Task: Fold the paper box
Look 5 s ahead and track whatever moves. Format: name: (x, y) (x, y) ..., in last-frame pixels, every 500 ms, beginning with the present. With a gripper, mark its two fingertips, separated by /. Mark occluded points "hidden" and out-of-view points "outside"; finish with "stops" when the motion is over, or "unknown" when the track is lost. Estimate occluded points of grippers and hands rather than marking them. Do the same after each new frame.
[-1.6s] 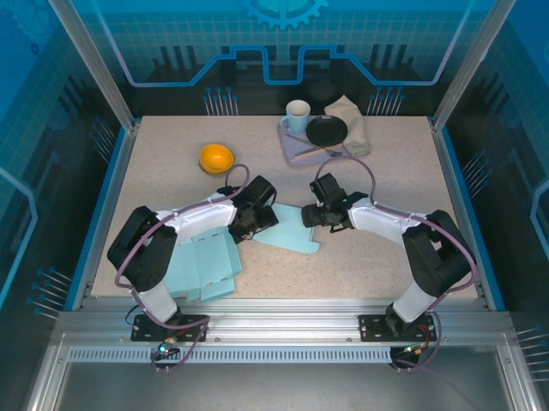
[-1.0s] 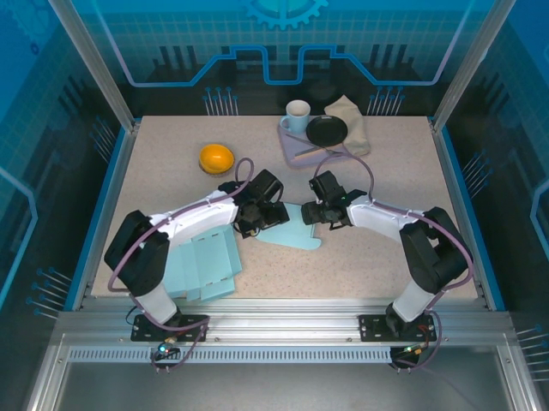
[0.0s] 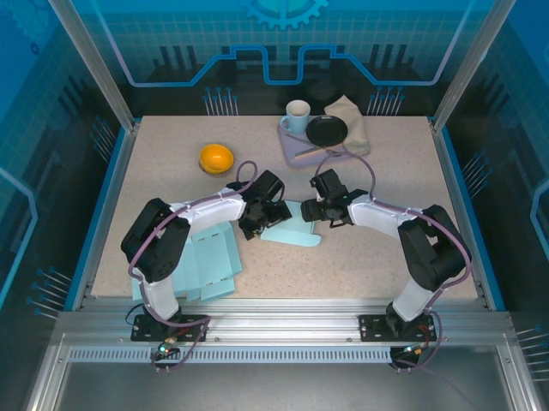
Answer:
light blue paper box: (288, 222) (289, 223) (290, 224) (290, 225) (291, 227) stops
robot's left gripper: (258, 233)/(284, 220) (266, 241)/(290, 224) (266, 234)/(290, 215) (263, 236)/(285, 217) (264, 244)/(288, 225) (263, 250)/(286, 230) (267, 252)/(290, 232) (274, 255)/(295, 233) (278, 256)/(295, 234) (279, 254)/(294, 233) (275, 250)/(292, 232)
robot's right gripper: (308, 212)/(326, 208) (307, 210)/(326, 207) (306, 209)/(324, 207) (305, 209)/(323, 208) (303, 211)/(321, 210) (302, 211)/(320, 211) stops

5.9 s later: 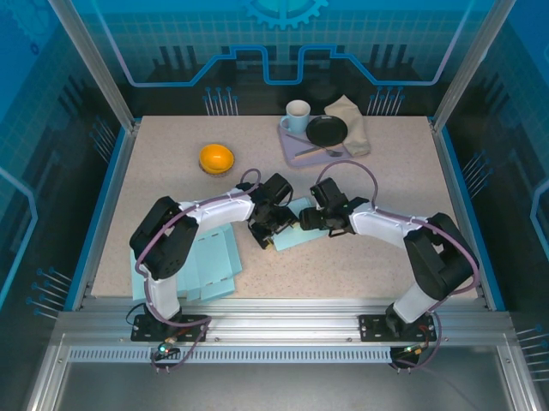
light blue paper box: (293, 224) (291, 217) (290, 216) stops
robot's right gripper: (306, 221)/(324, 219) (315, 230)/(333, 226) (310, 219)/(328, 213) (307, 221)/(325, 217) (305, 223)/(318, 221) (306, 224)/(317, 223) (308, 224)/(318, 223) (309, 225)/(319, 223) (310, 225)/(319, 224) (316, 227)/(321, 226) (317, 225)/(320, 225)

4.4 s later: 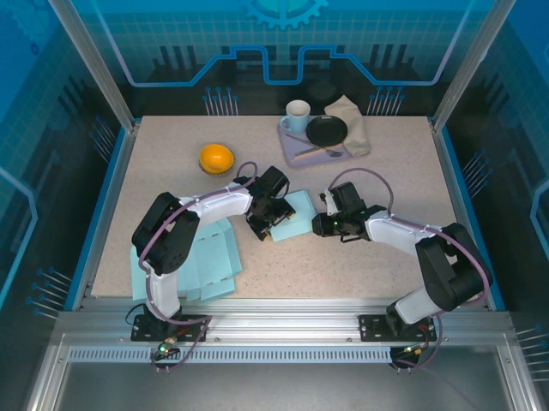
light blue paper box: (289, 215) (288, 213) (287, 211) (287, 210) (287, 208) (286, 208) (286, 208) (283, 204) (283, 201) (287, 199) (293, 199)
robot's left gripper: (268, 235)/(286, 219) (268, 235)/(286, 219) (267, 231)/(284, 215) (266, 230)/(284, 213) (266, 229)/(284, 213) (266, 229)/(284, 212) (266, 228)/(284, 212) (266, 226)/(283, 209) (264, 224)/(281, 208) (262, 213)/(283, 203) (267, 206)/(289, 203)
robot's right gripper: (316, 227)/(321, 226) (317, 226)/(320, 226) (314, 219)/(317, 219) (311, 217)/(315, 217) (320, 223)/(328, 224) (309, 202)/(321, 201) (308, 211)/(320, 210) (306, 208)/(312, 208) (303, 208)/(312, 207) (317, 208)/(329, 207) (307, 216)/(318, 215)

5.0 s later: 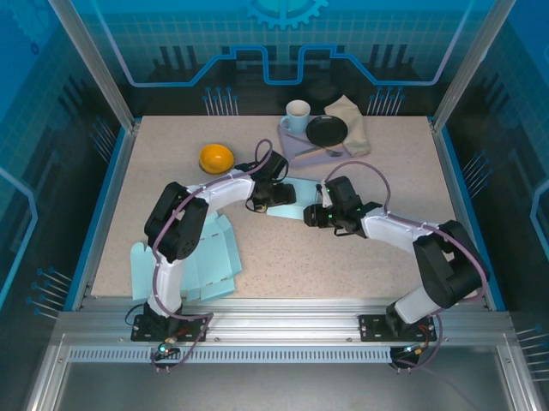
robot's left gripper: (267, 206)/(288, 203) (269, 207)/(289, 204) (269, 209)/(289, 205) (271, 210)/(290, 203) (271, 213)/(290, 205) (272, 212)/(292, 204) (271, 212)/(292, 204) (268, 210)/(290, 201) (262, 207)/(286, 202) (267, 173)/(287, 171) (270, 183)/(285, 181)
robot's right gripper: (307, 216)/(318, 215) (309, 222)/(319, 221) (312, 223)/(319, 222) (311, 214)/(317, 213) (308, 206)/(314, 205) (305, 202)/(315, 201) (316, 197)/(330, 196) (304, 189)/(317, 188) (303, 188)/(315, 185) (301, 186)/(312, 183) (304, 181)/(313, 179)

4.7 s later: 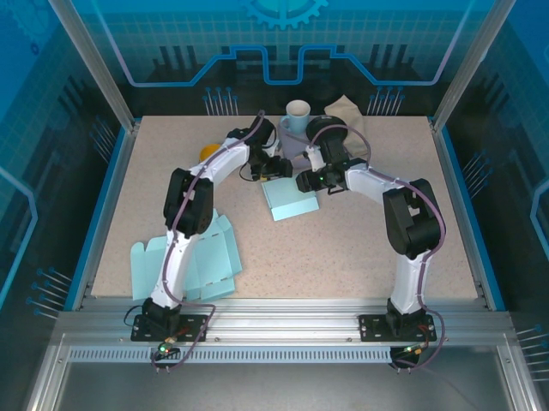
light blue paper box: (290, 197) (288, 205) (286, 213) (286, 216) (287, 215) (285, 213) (282, 208) (279, 205) (282, 205) (292, 209) (298, 211)
robot's left gripper: (269, 179)/(287, 177) (267, 190)/(281, 187) (261, 209)/(276, 202) (263, 210)/(277, 202) (264, 212)/(278, 203) (264, 212)/(277, 202) (262, 211)/(275, 200) (259, 208)/(271, 197) (263, 208)/(275, 198) (274, 212)/(286, 202) (274, 212)/(286, 202)
robot's right gripper: (300, 184)/(311, 180) (313, 179)/(321, 179) (320, 214)/(323, 215) (311, 221)/(313, 222) (306, 223)/(307, 224) (302, 220)/(303, 221) (299, 214)/(300, 215) (292, 207)/(292, 207) (297, 213)/(297, 213) (307, 230)/(307, 230) (312, 239)/(312, 239)

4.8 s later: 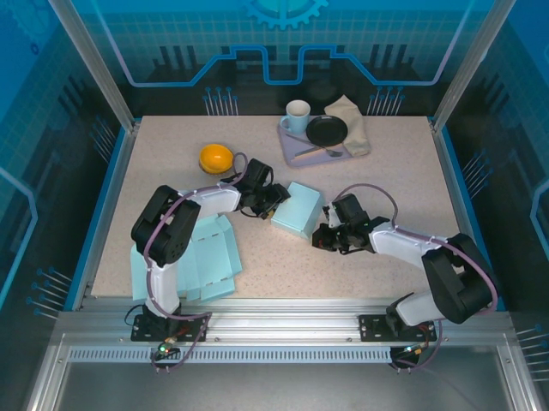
light blue paper box: (298, 211) (297, 211) (297, 211) (296, 211) (295, 208) (297, 206) (308, 213) (311, 216) (311, 216) (312, 218) (315, 221)
robot's left gripper: (274, 212)/(286, 202) (274, 212)/(286, 202) (275, 213)/(286, 202) (274, 215)/(284, 203) (274, 213)/(283, 201) (273, 207)/(283, 195) (282, 216)/(293, 205) (271, 217)/(286, 210) (291, 197)/(305, 193) (302, 197)/(317, 193) (307, 201)/(321, 197)
robot's right gripper: (313, 242)/(313, 242) (311, 238)/(311, 238) (305, 238)/(305, 238) (301, 237)/(301, 237) (297, 234)/(297, 234) (295, 233)/(295, 233) (318, 230)/(318, 230) (347, 220)/(347, 220) (343, 212)/(343, 212) (341, 210)/(341, 210) (347, 209)/(347, 209)

